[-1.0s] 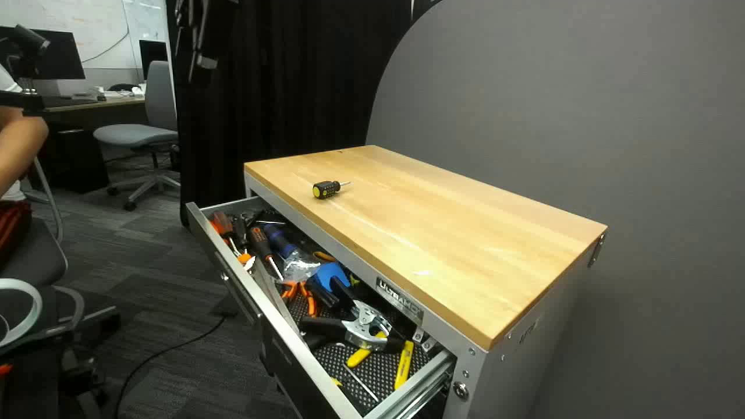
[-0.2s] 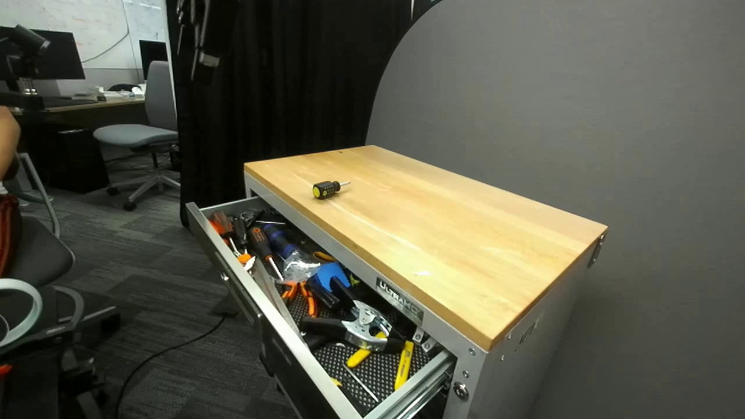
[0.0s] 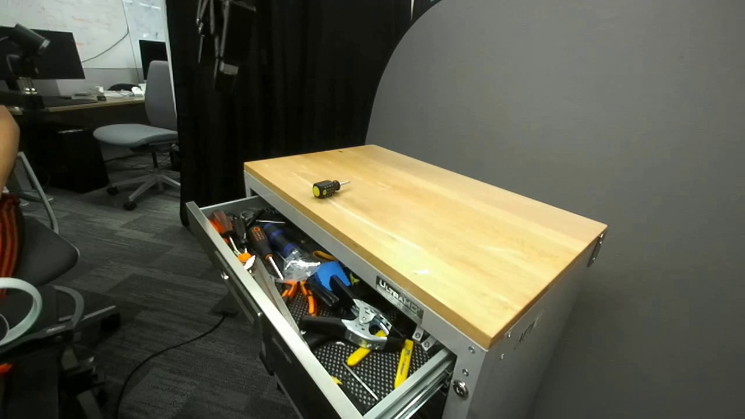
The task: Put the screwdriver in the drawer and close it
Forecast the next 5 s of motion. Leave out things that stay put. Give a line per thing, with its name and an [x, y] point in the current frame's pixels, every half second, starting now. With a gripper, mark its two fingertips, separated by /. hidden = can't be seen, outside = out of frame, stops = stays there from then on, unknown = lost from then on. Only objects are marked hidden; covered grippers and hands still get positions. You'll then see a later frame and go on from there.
stubby black and yellow screwdriver: [328, 189] [328, 189] [328, 189] [328, 189] [327, 189] [325, 189] [324, 189] [311, 193] [276, 205] [268, 229] [265, 255]
gripper: [224, 92]/[209, 70] [285, 125]/[265, 111] [328, 168]/[306, 157] [356, 188]/[334, 181] [331, 191]/[322, 187] [331, 191]/[323, 187] [329, 193]/[322, 189] [316, 197]/[310, 191] [277, 208]/[273, 202] [260, 217]/[260, 203] [247, 217]/[244, 194]

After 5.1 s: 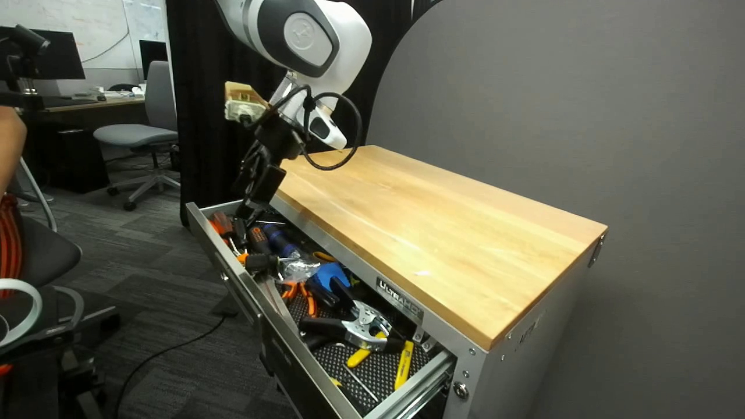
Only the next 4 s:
metal tool drawer with black front: [319, 305] [319, 305] [319, 305] [319, 305] [321, 304] [335, 300] [356, 295] [363, 293] [370, 291]
gripper: [242, 219]/[237, 196] [255, 211]/[247, 189] [263, 255]/[257, 229] [245, 288]/[244, 256] [222, 314]/[222, 291] [239, 292]/[239, 290] [285, 269]/[285, 269] [301, 264]/[300, 263] [287, 255]/[279, 235]

